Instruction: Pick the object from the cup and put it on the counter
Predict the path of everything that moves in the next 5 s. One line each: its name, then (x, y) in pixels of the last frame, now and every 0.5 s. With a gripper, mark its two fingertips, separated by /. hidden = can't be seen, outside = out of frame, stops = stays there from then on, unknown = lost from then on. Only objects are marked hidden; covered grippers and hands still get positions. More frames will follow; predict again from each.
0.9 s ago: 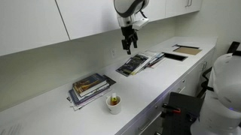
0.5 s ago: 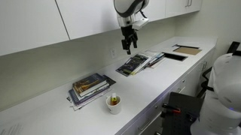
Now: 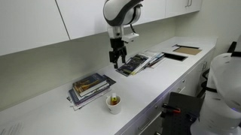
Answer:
gripper: (123, 63)/(116, 68) (120, 83)/(114, 87) (122, 89)/(115, 94) (116, 93)/(111, 97) (111, 96)/(110, 97) (111, 94)/(109, 95) (113, 94)/(108, 99) (116, 94)/(110, 99) (118, 95)/(113, 99) (117, 97)/(115, 99) (113, 92)/(112, 93)

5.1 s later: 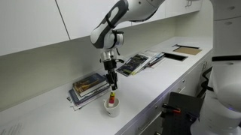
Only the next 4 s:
yellow and red glue stick: (112, 98) (124, 83) (132, 77) (134, 82) (134, 80) (133, 80) (134, 85) stops
gripper: (116, 89)/(114, 90) (127, 76)/(126, 76) (133, 70)/(133, 72) (135, 76)/(135, 79) (134, 75)/(134, 78) (133, 76)/(133, 80) (134, 79)/(135, 84) (132, 77)/(132, 86) (132, 73)/(129, 81)

